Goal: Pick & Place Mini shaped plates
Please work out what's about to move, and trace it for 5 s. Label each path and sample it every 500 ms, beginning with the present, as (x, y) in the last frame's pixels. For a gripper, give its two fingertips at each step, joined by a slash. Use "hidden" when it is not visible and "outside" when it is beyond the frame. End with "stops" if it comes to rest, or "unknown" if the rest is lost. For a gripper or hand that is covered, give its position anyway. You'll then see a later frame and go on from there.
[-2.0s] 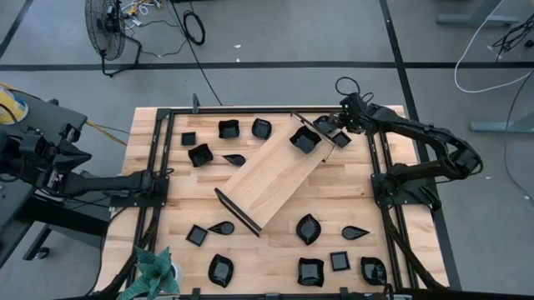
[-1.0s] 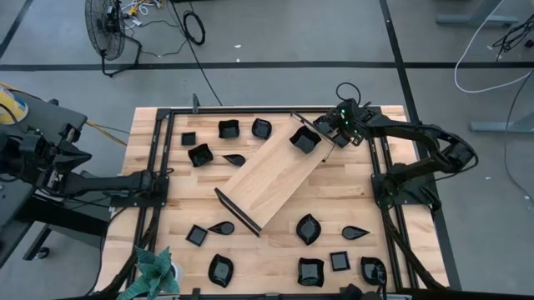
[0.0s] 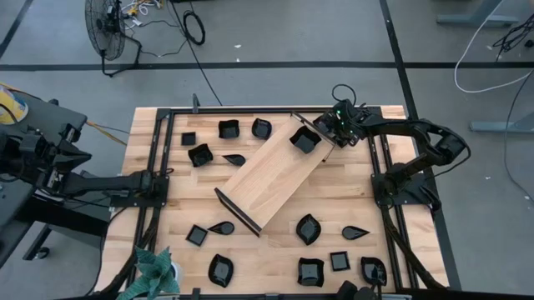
black leaf-shaped dish: (325, 125) (325, 125) (325, 125) (325, 125) (325, 125) (325, 124) (327, 119) (329, 107) (326, 92) (322, 77) (310, 102)
robot's right gripper: (326, 125)/(332, 130) (327, 125)/(333, 129) (326, 126)/(332, 130) (328, 127)/(331, 130) (331, 129)/(331, 129) (331, 129)/(331, 129) (332, 124)/(332, 124) (341, 112)/(341, 112) (342, 94)/(342, 94) (334, 80)/(334, 80) (320, 96)/(320, 96)

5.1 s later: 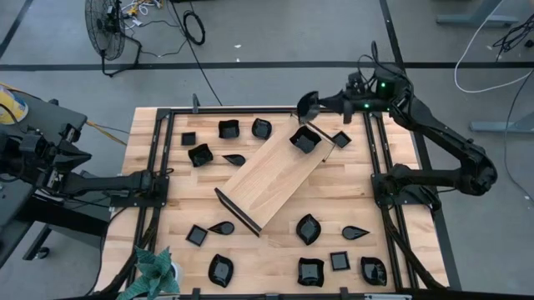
black leaf-shaped dish: (308, 107) (308, 123) (297, 131) (288, 151) (287, 159) stops
robot's right gripper: (319, 101)/(319, 101) (316, 114)/(316, 114) (303, 116)/(303, 116) (290, 140)/(290, 140) (288, 146)/(288, 146) (288, 148)/(288, 148) (287, 149)/(287, 149) (286, 148)/(286, 148) (285, 149)/(284, 146) (286, 138)/(285, 133) (299, 118)/(301, 110)

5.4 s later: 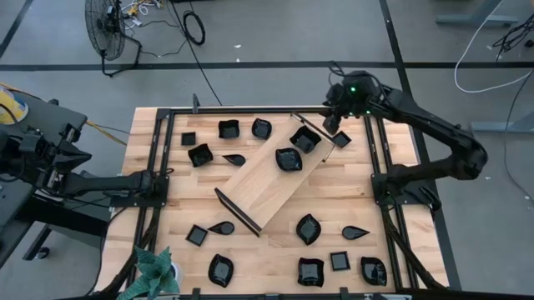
robot's right gripper: (318, 111)/(323, 103) (336, 104)/(343, 100) (343, 114)/(350, 112) (339, 127)/(346, 128) (347, 123)/(354, 127) (346, 125)/(353, 130) (343, 136)/(350, 141) (342, 141)/(347, 146) stops

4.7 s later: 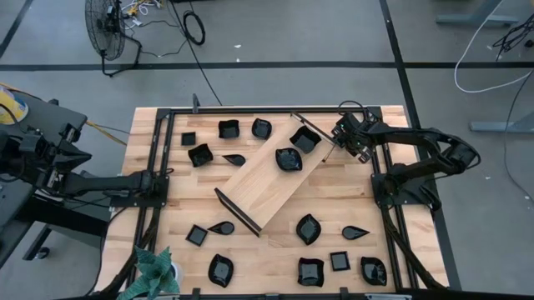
small black square dish: (341, 139) (341, 139) (340, 137) (339, 131) (343, 114) (336, 88) (310, 92) (284, 118) (273, 150) (272, 173) (270, 184)
robot's right gripper: (340, 141)/(345, 147) (342, 142)/(343, 143) (341, 142)/(341, 142) (341, 135)/(341, 135) (348, 118)/(348, 118) (341, 88)/(341, 88) (315, 93)/(315, 93) (288, 115)/(288, 115) (279, 148)/(279, 148) (278, 170)/(278, 170) (275, 180)/(275, 180)

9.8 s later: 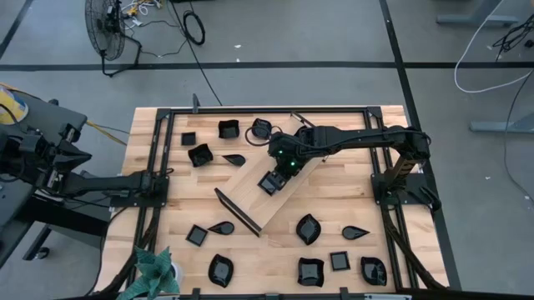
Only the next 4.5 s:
robot's right gripper: (274, 179)/(275, 179) (275, 179)/(275, 178) (275, 179)/(276, 178) (273, 179)/(276, 176) (275, 169)/(278, 165) (275, 162)/(277, 158) (272, 179)/(274, 175) (271, 180)/(271, 180) stops

